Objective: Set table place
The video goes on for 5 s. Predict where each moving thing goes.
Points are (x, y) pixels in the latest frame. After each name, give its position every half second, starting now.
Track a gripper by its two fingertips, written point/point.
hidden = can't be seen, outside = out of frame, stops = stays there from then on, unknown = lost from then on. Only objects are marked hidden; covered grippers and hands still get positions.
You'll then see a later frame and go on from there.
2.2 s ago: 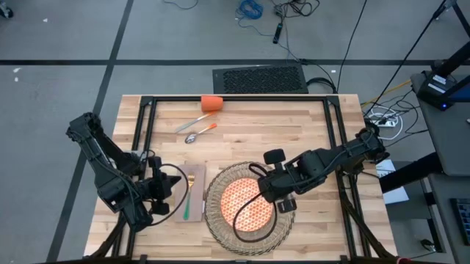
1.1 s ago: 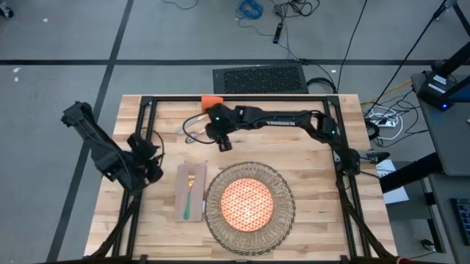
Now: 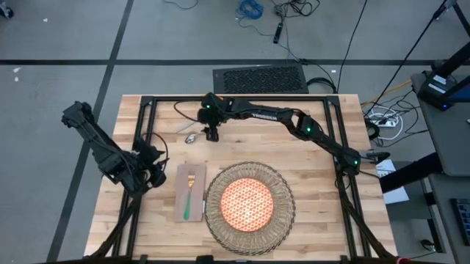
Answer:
robot's left gripper: (166, 153)/(169, 159) (166, 154)/(170, 159) (168, 154)/(171, 159) (169, 153)/(172, 160) (170, 157)/(173, 163) (170, 159)/(172, 165) (170, 159)/(173, 165) (168, 154)/(171, 160) (163, 140)/(167, 144) (177, 147)/(180, 151) (188, 137)/(191, 141)
robot's right gripper: (201, 130)/(201, 123) (204, 133)/(204, 127) (203, 132)/(204, 126) (203, 130)/(204, 124) (207, 137)/(209, 132) (195, 130)/(196, 124) (202, 120)/(205, 116) (189, 145)/(189, 140) (201, 195)/(198, 187) (217, 236)/(212, 228) (238, 250)/(234, 241)

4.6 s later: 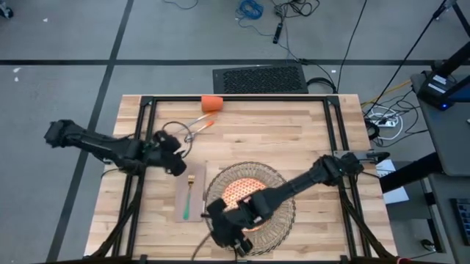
spoon with orange handle: (199, 132) (199, 132) hidden hidden hidden (291, 172) (297, 169) (302, 166) stops
robot's left gripper: (180, 145)/(184, 151) (188, 133)/(191, 138) (196, 133)/(198, 137) (222, 137)/(222, 137) (251, 149)/(251, 149) (279, 161)/(277, 163) (264, 146)/(261, 153) (245, 124)/(245, 131) (210, 113)/(212, 119) (196, 114)/(199, 118) (193, 120)/(195, 124)
robot's right gripper: (220, 240)/(215, 232) (243, 251)/(239, 241) (255, 247)/(254, 237) (258, 249)/(258, 238) (259, 252)/(260, 242) (259, 251)/(261, 240) (258, 251)/(260, 241) (262, 248)/(264, 238) (264, 243)/(267, 234) stops

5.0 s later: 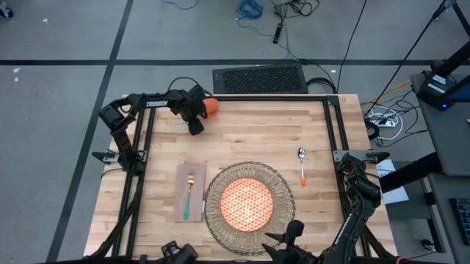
knife with orange handle: (195, 120) (195, 123) (200, 129) (201, 128) (202, 129) (207, 131) (212, 133) (225, 134) (226, 136) (228, 142) (228, 142)
orange cup: (208, 106) (206, 107) (206, 111) hidden hidden hidden hidden (198, 121) (197, 125) stops
robot's left gripper: (193, 120)/(195, 124) (195, 126)/(195, 126) (202, 126)/(203, 127) (200, 126)/(201, 128) (202, 127)/(202, 129) (204, 129)/(204, 131) (213, 134)/(213, 134) (227, 136)/(227, 136) (224, 136)/(224, 136) (238, 139)/(238, 139) (234, 133)/(234, 134)
robot's right gripper: (262, 243)/(265, 233) (262, 245)/(265, 236) (264, 247)/(266, 237) (264, 248)/(267, 239) (264, 249)/(267, 239) (264, 249)/(266, 239) (263, 248)/(266, 239) (261, 249)/(264, 239) (261, 250)/(263, 240) (260, 252)/(262, 242) (268, 230)/(272, 222)

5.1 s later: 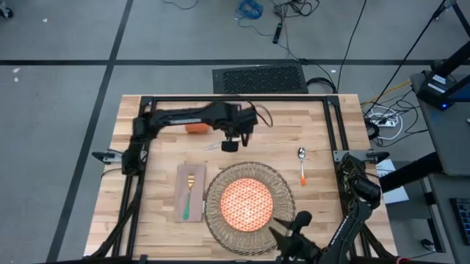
knife with orange handle: (228, 142) (228, 142) (228, 142) (228, 142) (228, 142) (230, 138) (231, 138) (232, 138) (234, 139) (237, 139) (246, 143)
orange cup: (198, 125) (198, 120) (199, 116) (200, 114) (199, 114) (198, 117) (198, 118) stops
robot's left gripper: (235, 129)/(234, 130) (203, 129)/(203, 131) (167, 136)/(167, 137) (160, 147)/(160, 148) (164, 152)/(165, 153) (165, 152)/(166, 153) stops
robot's right gripper: (269, 225)/(273, 217) (271, 166)/(277, 161) (253, 159)/(255, 153) (239, 155)/(240, 150) (237, 143)/(238, 138) (239, 140)/(239, 137) (242, 139)/(242, 139) (239, 139)/(239, 137) (240, 142)/(241, 137) (249, 144)/(250, 143) (248, 146)/(248, 146)

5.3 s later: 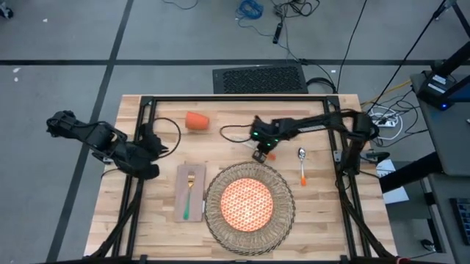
knife with orange handle: (255, 147) (270, 161) (283, 173) (286, 179) (289, 186) (291, 190) stops
robot's left gripper: (168, 150)/(168, 151) (170, 150)/(170, 151) (170, 150)/(171, 151) (170, 150)/(171, 151) (172, 151)/(172, 152) (173, 151)/(173, 153) (174, 152)/(174, 153) (174, 152)/(174, 154) (175, 152)/(175, 153) (182, 158)/(182, 159) (181, 161)/(181, 162)
robot's right gripper: (260, 151)/(260, 151) (282, 163)/(282, 163) (291, 181)/(291, 181) (299, 198)/(299, 198) (298, 195)/(298, 195) (298, 198)/(300, 197) (298, 199)/(303, 196) (298, 199)/(302, 197) (297, 200)/(300, 199) (296, 199)/(299, 199) (292, 197)/(295, 197)

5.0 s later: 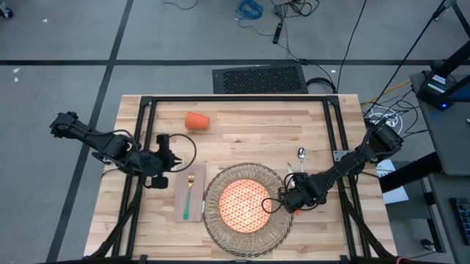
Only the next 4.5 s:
spoon with orange handle: (302, 166) (302, 166) (302, 166) (302, 166) (302, 166) hidden hidden hidden (303, 197) (303, 197)
robot's left gripper: (181, 161)/(181, 162) (183, 161)/(182, 163) (184, 162)/(184, 163) (186, 163)/(186, 165) (186, 163)/(186, 165) (186, 164)/(186, 165) (186, 164)/(186, 165) (186, 166)/(185, 168) (185, 168)/(185, 170) (181, 171)/(181, 172)
robot's right gripper: (292, 197)/(295, 197) (290, 192)/(295, 192) (300, 177)/(305, 177) (300, 166)/(304, 165) (301, 169)/(302, 169) (303, 181)/(303, 181) (304, 190)/(304, 190) (300, 197)/(301, 197) (301, 198)/(306, 198) (286, 195)/(291, 194)

